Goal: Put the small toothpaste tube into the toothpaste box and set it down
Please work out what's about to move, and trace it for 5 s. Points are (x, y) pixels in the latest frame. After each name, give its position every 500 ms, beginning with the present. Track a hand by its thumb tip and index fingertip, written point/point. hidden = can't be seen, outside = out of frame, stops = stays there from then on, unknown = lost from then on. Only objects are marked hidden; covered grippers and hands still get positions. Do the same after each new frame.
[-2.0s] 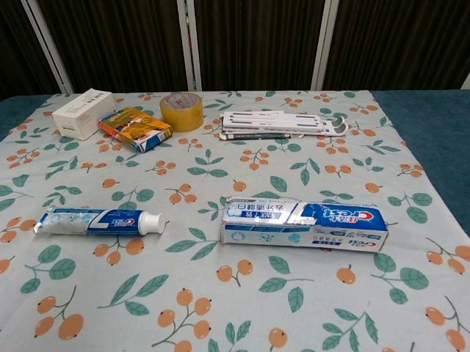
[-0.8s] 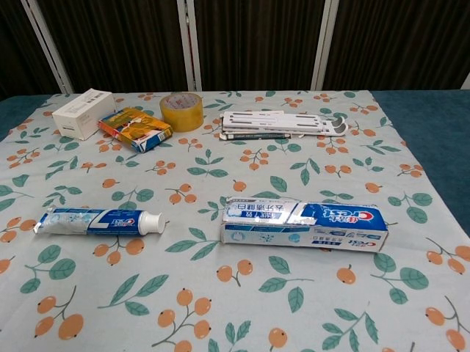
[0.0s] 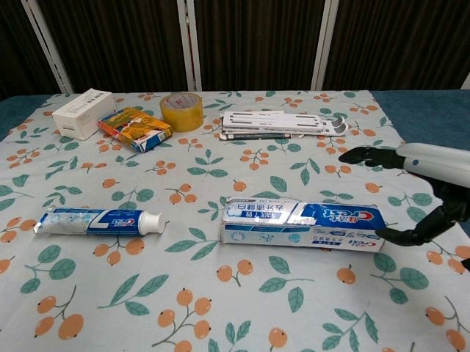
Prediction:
blue and white toothpaste box: (305, 224) (305, 224) (305, 225) (308, 221) (321, 185) (354, 137) (374, 107) (376, 101) (383, 86) (393, 75) (400, 71)
small toothpaste tube: (100, 221) (100, 221) (100, 221) (100, 221) (100, 221) (100, 221) (100, 222) (99, 224) (98, 181) (113, 97) (150, 40)
left robot hand: outside outside outside outside outside outside (41, 222)/(68, 184) (79, 238)/(89, 210) (82, 192)/(78, 169) (94, 106)/(90, 83) (122, 42)/(128, 24)
right robot hand: (377, 232)/(340, 158) (345, 234)/(316, 169) (334, 244)/(310, 186) (325, 234)/(307, 192) (336, 195)/(327, 154) (375, 150)/(372, 103) (394, 120)/(392, 71) (394, 115)/(394, 65) (403, 101)/(404, 51) (413, 90)/(415, 40) (420, 87)/(424, 36)

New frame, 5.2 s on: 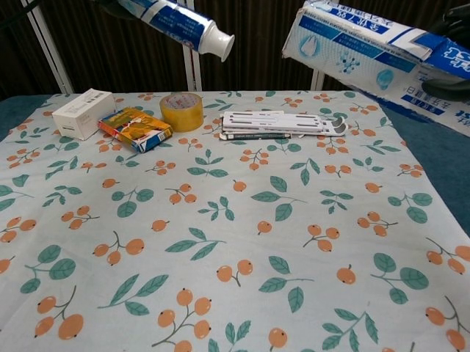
blue and white toothpaste box: (402, 69) (405, 59) (410, 49) (418, 47) (420, 48) (416, 55) (411, 63) (408, 67) (411, 54) (422, 27) (438, 7)
small toothpaste tube: (164, 17) (223, 2) (268, 0) hidden hidden hidden hidden hidden hidden hidden hidden
right robot hand: (423, 86)/(427, 34) (427, 78)/(434, 27) (433, 71)/(442, 20) (431, 73)/(441, 20) (431, 77)/(443, 24) (429, 83)/(440, 29) (425, 91)/(435, 35) (422, 94)/(432, 38) (423, 76)/(435, 24) (431, 37)/(448, 4) outside

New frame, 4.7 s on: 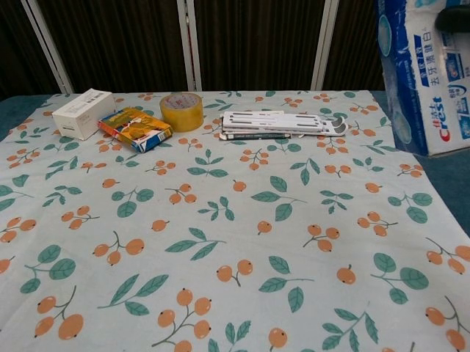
blue and white toothpaste box: (427, 13) (444, 4) hidden hidden hidden hidden hidden hidden (450, 176) (416, 225) (411, 241)
right robot hand: (437, 21)/(455, 0) outside outside outside outside outside outside outside (464, 164)/(452, 148) (423, 216)/(413, 190) (419, 249)/(399, 175)

